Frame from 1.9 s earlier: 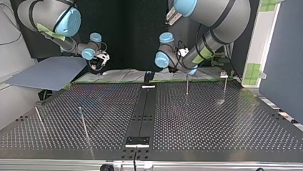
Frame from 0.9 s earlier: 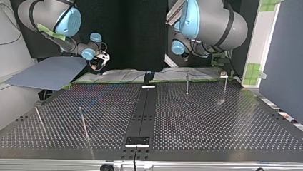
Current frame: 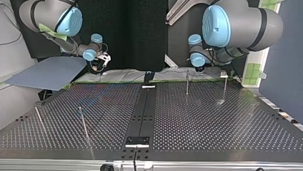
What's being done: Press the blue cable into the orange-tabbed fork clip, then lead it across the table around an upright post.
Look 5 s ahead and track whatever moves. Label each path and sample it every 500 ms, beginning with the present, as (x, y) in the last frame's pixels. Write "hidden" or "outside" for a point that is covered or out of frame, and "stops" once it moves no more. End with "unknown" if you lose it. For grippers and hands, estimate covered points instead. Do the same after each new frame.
robot's left gripper: (200, 73) (202, 76) (201, 69) (199, 67) (199, 73) (201, 75) (202, 74) (201, 77) (203, 79) stops

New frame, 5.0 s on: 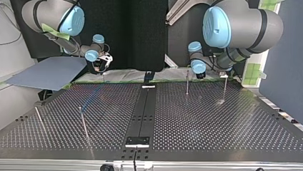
blue cable: (141, 76) (140, 74) (139, 73) (142, 78) (144, 81) (144, 81) (144, 84) stops
robot's left gripper: (202, 80) (200, 75) (199, 71) (195, 66) (194, 66) (195, 66) (196, 67) (197, 69) (198, 72) (200, 74) (199, 71)

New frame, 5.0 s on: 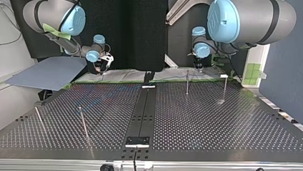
robot's left gripper: (199, 71) (198, 78) (200, 80) (202, 82) (201, 74) (200, 71) (198, 74) (198, 72) (196, 72) (196, 71) (195, 74)

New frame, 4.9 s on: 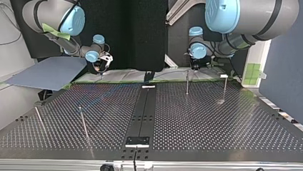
robot's left gripper: (196, 72) (196, 77) (197, 81) (198, 82) (199, 81) (198, 70) (196, 71) (192, 70) (190, 69) stops

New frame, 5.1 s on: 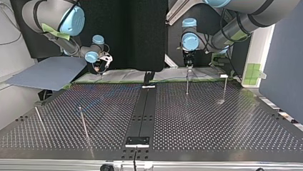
robot's left gripper: (189, 69) (188, 67) (184, 61) (184, 49) (179, 35) (172, 32) (163, 30) (161, 28) (174, 34) (176, 38) (176, 38)

